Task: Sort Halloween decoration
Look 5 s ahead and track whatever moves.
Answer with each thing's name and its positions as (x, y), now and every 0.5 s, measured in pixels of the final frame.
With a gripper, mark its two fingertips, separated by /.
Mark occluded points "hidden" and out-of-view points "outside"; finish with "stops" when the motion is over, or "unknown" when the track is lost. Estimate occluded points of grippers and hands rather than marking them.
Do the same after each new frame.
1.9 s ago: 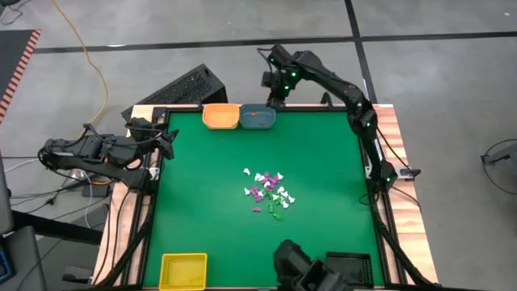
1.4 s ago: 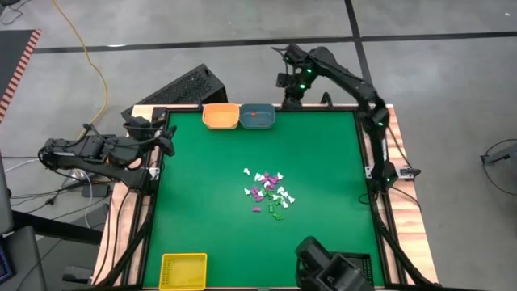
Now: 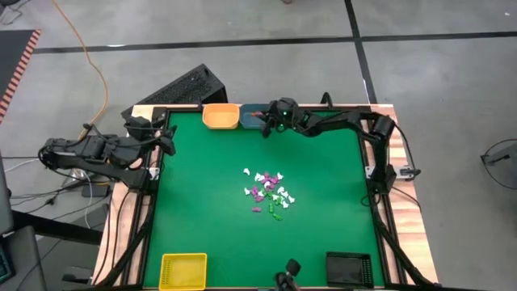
small red decoration: (258, 113) (261, 112) hidden hidden (269, 120) stops
robot's left gripper: (167, 120)/(178, 126) (169, 121)/(179, 127) (170, 122)/(180, 128) (171, 123)/(180, 129) (174, 126)/(183, 133) (177, 129)/(185, 137) (180, 129)/(187, 138) (180, 129)/(188, 137) (184, 131)/(192, 140) stops
robot's right gripper: (258, 113)/(260, 112) (260, 114)/(263, 111) (260, 115)/(264, 111) (254, 104)/(259, 98) (274, 115)/(277, 108) (282, 176)/(285, 170) (286, 195)/(290, 190) (290, 200)/(294, 194) (283, 201)/(288, 196) (287, 203)/(291, 200) (286, 204)/(288, 202)

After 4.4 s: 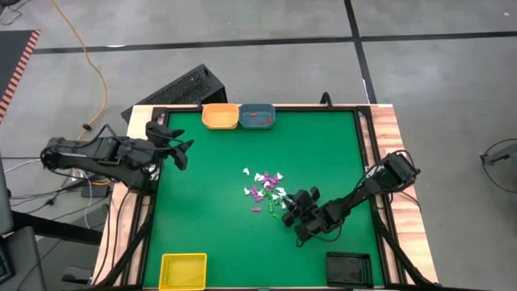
robot's right gripper: (285, 203)/(290, 199) (287, 203)/(289, 201) (284, 195)/(286, 193) (272, 171)/(274, 169) (247, 149)/(249, 147) (222, 127)/(224, 124) (218, 112)/(219, 110) (228, 105)/(230, 104) (227, 112)/(229, 111) (227, 112)/(229, 110) (222, 108)/(225, 105)

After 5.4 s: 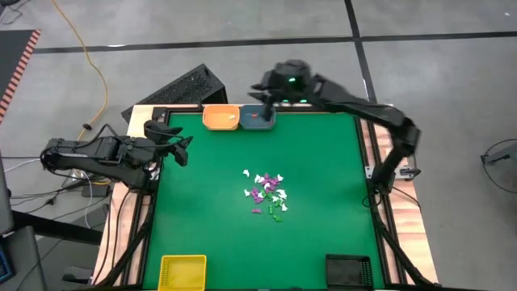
white ghost decoration: (279, 176) (279, 176) (279, 176) (279, 176) (279, 176) (282, 175) (285, 172) (287, 170) (284, 172) (284, 168) (286, 167)
robot's right gripper: (253, 95)/(255, 89) (317, 129)/(321, 124) (305, 158)/(308, 154) (285, 172)/(288, 169) (280, 176)/(286, 171) (276, 180)/(283, 174) (280, 177)/(287, 172) (284, 171)/(292, 165) (283, 174)/(288, 167) (282, 169)/(285, 162) (287, 170)/(289, 163)

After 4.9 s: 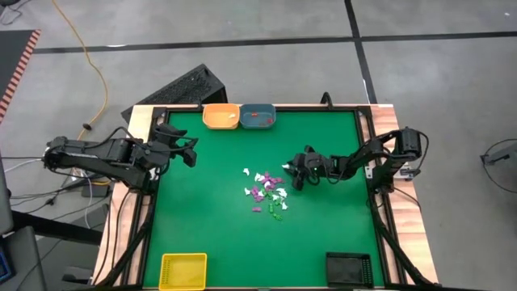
white ghost decoration: (286, 167) (286, 167) (284, 166) (282, 165) (272, 161) (259, 143) (245, 124) (229, 114) (227, 112) hidden hidden
robot's right gripper: (286, 170)/(289, 163) (287, 170)/(290, 163) (285, 171)/(287, 166) (283, 169)/(284, 166) (270, 160)/(272, 157) (256, 146)/(258, 143) (246, 122)/(248, 118) (227, 112)/(230, 109) (224, 112)/(227, 109) (230, 110)/(233, 108) (229, 112)/(234, 107)

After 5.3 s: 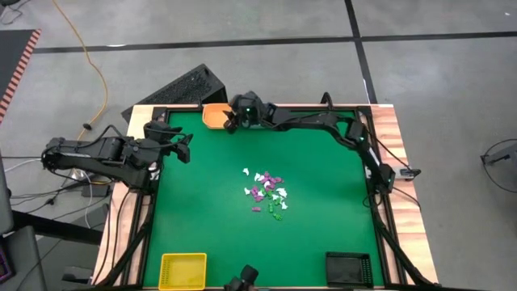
white ghost decoration: (246, 171) (246, 171) (246, 171) (246, 171) (246, 171) (246, 171) (246, 171) (246, 171) (242, 166) (233, 155) (226, 137)
robot's right gripper: (224, 110)/(229, 104) (253, 129)/(257, 121) (258, 163)/(264, 156) (243, 171)/(249, 165) (241, 169)/(247, 163) (244, 170)/(249, 166) (246, 170)/(249, 167) (247, 169)/(248, 168) (242, 167)/(243, 166) (232, 154)/(233, 153) (225, 135)/(226, 134)

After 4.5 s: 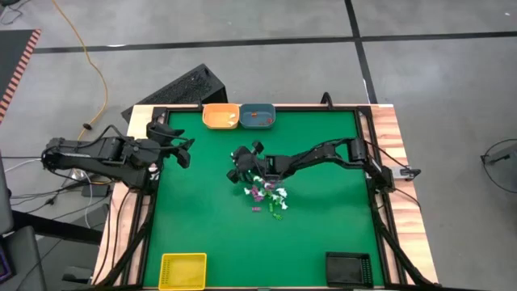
white ghost decoration: (233, 155) (226, 137) (228, 119) (231, 110) (230, 108) hidden hidden hidden hidden (216, 115) (216, 115)
robot's right gripper: (232, 154)/(233, 153) (225, 135)/(226, 134) (227, 114)/(228, 113) (231, 109)/(232, 108) (229, 104)/(230, 103) (225, 108)/(225, 108) (229, 111)/(230, 111) (230, 113)/(231, 111) (229, 113)/(231, 111) (226, 113)/(231, 109) (237, 102)/(240, 95)

